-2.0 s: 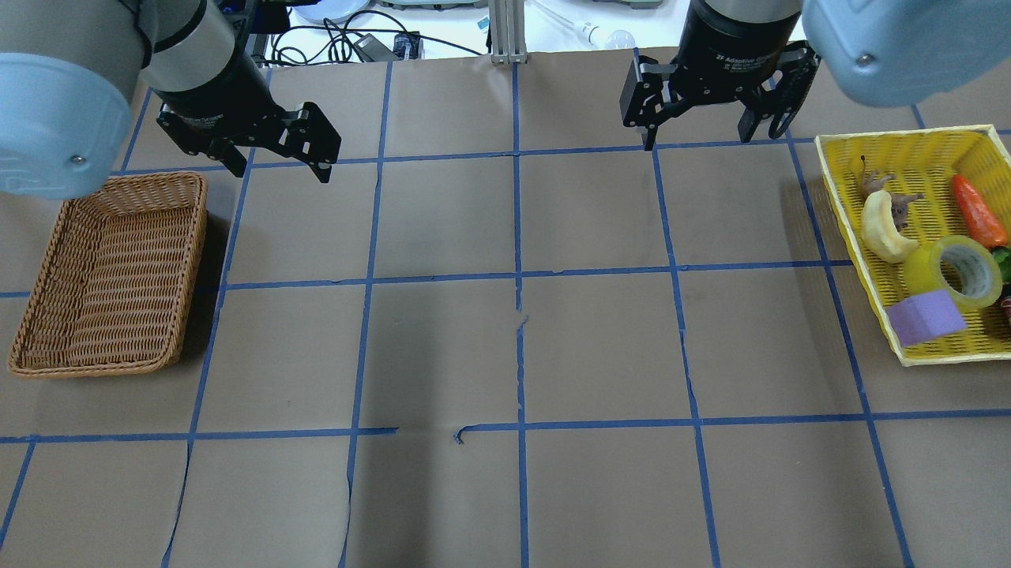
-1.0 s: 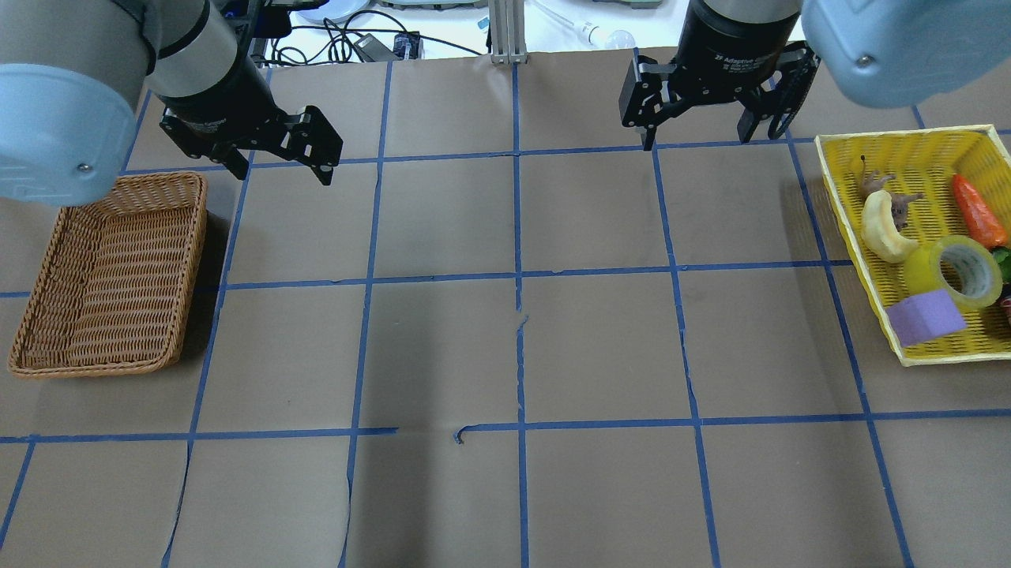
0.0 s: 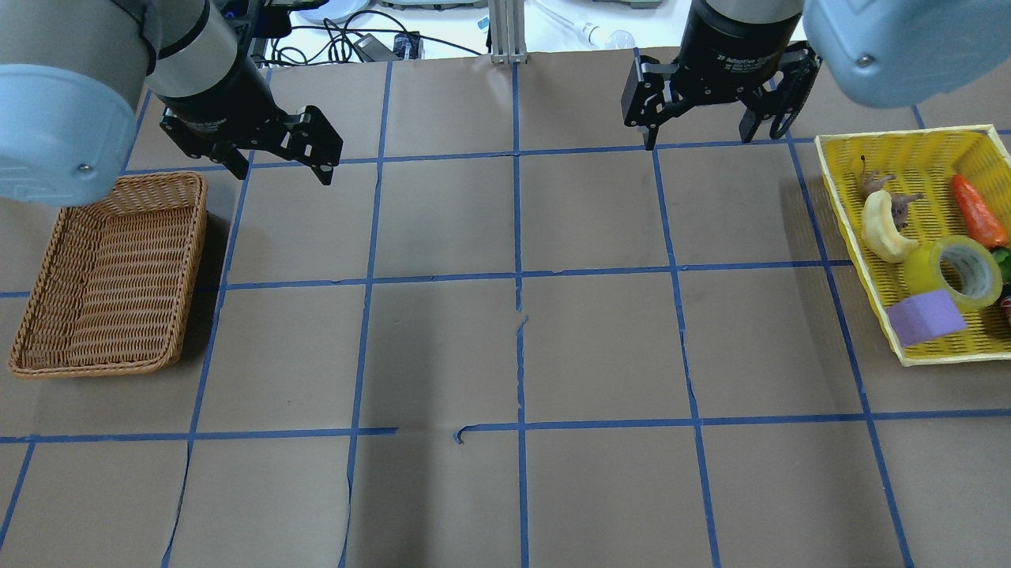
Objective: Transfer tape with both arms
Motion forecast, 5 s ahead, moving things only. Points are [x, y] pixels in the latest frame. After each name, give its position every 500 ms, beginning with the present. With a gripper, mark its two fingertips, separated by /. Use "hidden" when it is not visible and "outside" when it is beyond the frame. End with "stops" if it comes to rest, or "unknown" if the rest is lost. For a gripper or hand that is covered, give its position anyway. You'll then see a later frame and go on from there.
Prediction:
yellow tape roll: [954, 273] [954, 273] [954, 273] [954, 273] [954, 273] [954, 273] [954, 273] [954, 273] [954, 273] [955, 269] [952, 249]
robot's right gripper: [652, 142]/[741, 136] [652, 143]/[741, 137] [653, 143]/[742, 137] [651, 141]/[740, 135] [648, 147]/[736, 138] [748, 136]/[828, 115] [879, 188]/[940, 166] [963, 244]/[996, 211] [967, 257]/[989, 217] [955, 253]/[964, 237] [976, 233]/[982, 225]

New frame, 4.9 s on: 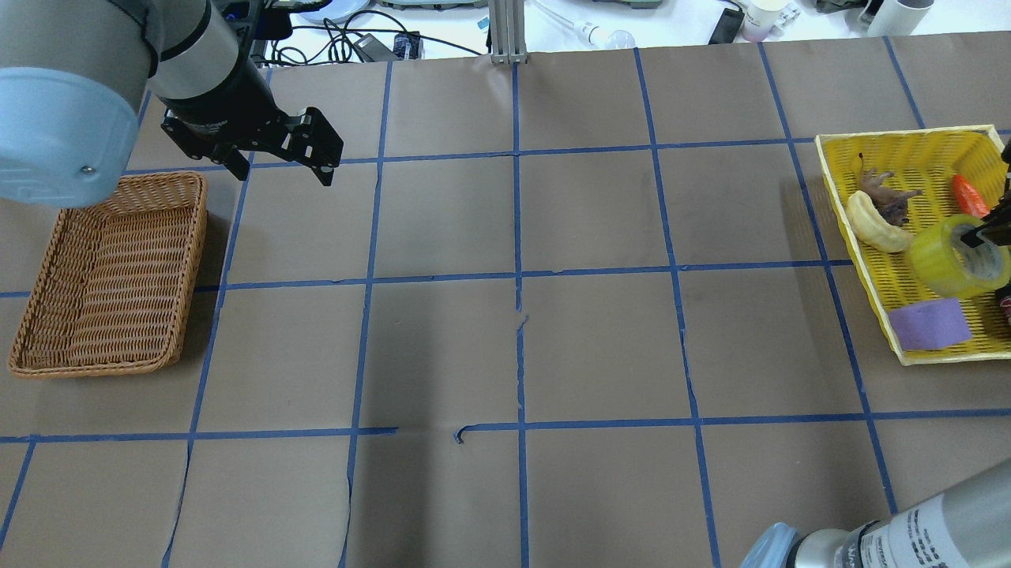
yellow tape roll: [959, 257] [897, 213] [736, 196] [627, 260] [524, 321] [519, 338] [517, 349] stops
robot's left gripper: [250, 175]/[327, 179] [249, 174]/[326, 178] [249, 174]/[326, 178] [249, 174]/[326, 178] [249, 174]/[326, 178] [249, 174]/[327, 178] [253, 180]/[330, 184] [300, 217]/[374, 217] [400, 276]/[467, 266] [442, 328]/[504, 314] [456, 349]/[516, 336]
robot's right gripper: [973, 239]/[978, 231] [920, 195]/[928, 188] [752, 188]/[764, 185] [620, 238]/[634, 237] [552, 319]/[567, 319] [535, 344]/[564, 345] [524, 279]/[586, 281] [563, 181]/[636, 184] [620, 128]/[705, 118] [679, 107]/[767, 103] [706, 109]/[797, 102]

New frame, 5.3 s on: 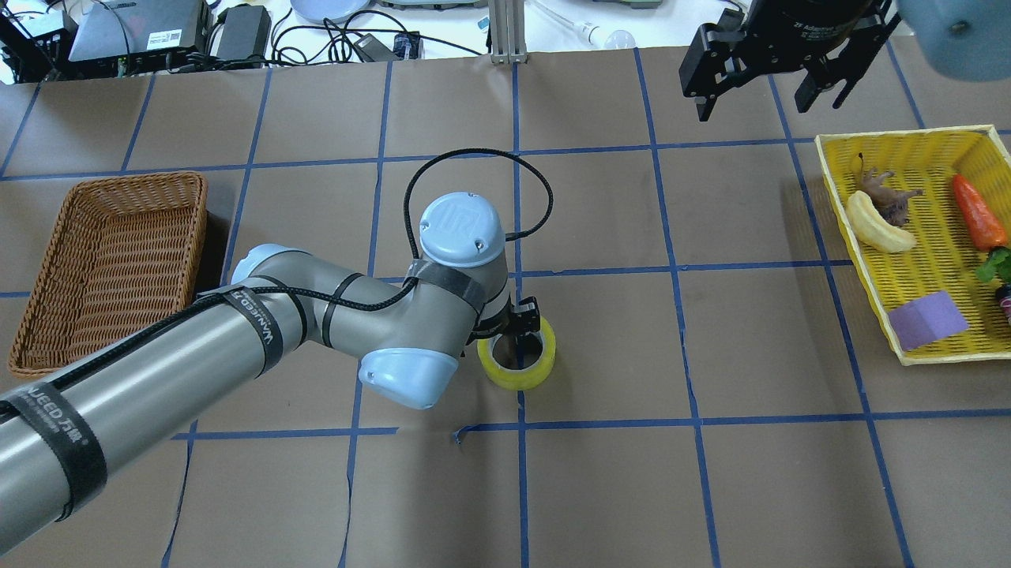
yellow tape roll: [517, 349] [519, 340] [446, 275] [362, 201] [201, 192] [117, 219] [125, 249] [140, 266] stops
robot's left gripper: [464, 350]/[515, 338] [481, 349]/[497, 345] [457, 288]/[472, 286] [330, 201]/[346, 202] [126, 192]/[141, 192] [79, 214]/[91, 215] [89, 244]/[100, 245] [81, 243]/[115, 245] [108, 209]/[165, 202] [227, 182]/[297, 173] [257, 180]/[335, 172]

